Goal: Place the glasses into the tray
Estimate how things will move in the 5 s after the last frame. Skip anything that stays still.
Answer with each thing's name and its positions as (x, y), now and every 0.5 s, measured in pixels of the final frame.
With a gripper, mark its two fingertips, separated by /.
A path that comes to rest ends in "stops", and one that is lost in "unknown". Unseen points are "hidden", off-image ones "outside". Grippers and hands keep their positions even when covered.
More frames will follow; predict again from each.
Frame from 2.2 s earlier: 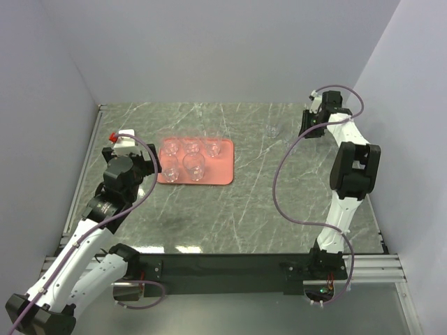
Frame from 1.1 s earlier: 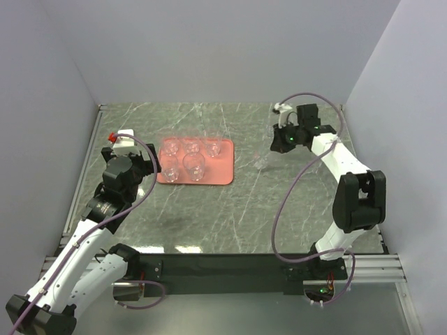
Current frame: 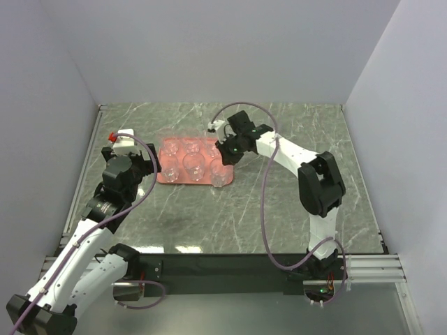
clear glass tumbler: (219, 172) (217, 170) (216, 164) (215, 158) (212, 160) (206, 163) stops
wide clear glass: (194, 166) (194, 166) (194, 166) (194, 166) (191, 167) (184, 168) stops
robot's right gripper: (224, 163)/(224, 163) (221, 161)/(221, 161) (222, 157)/(222, 157) (221, 149)/(222, 149) (218, 152)/(218, 152) (211, 155)/(213, 153) (211, 155)/(217, 149) (220, 137)/(227, 130) (263, 120)/(272, 118) (276, 120)/(285, 120) (281, 120)/(288, 120)

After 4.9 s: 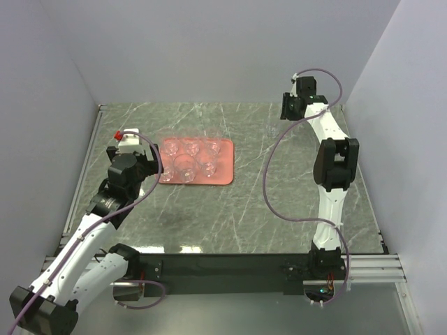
clear glass tumbler: (273, 127) (273, 130) (272, 139) (258, 154) (240, 166) (232, 169) (227, 171) (225, 170) stops
robot's right gripper: (281, 118)/(289, 119) (281, 123)/(284, 124) (282, 130)/(282, 130) (272, 139)/(272, 139) (245, 155)/(246, 155) (235, 160)/(235, 159) (228, 160)/(228, 160) (227, 161)/(228, 161) (227, 159)/(228, 158) (227, 162)/(231, 157) (251, 144)/(261, 131)

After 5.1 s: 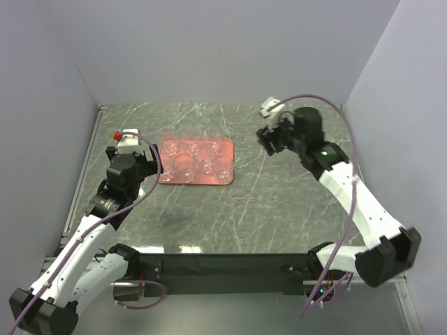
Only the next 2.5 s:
robot's left gripper: (130, 155)/(158, 153) (128, 156)/(155, 154) (113, 160)/(141, 154) (115, 164)/(141, 157) stops
robot's right gripper: (259, 140)/(270, 128) (300, 157)/(325, 151) (326, 152)/(352, 160) (336, 152)/(361, 164) stops

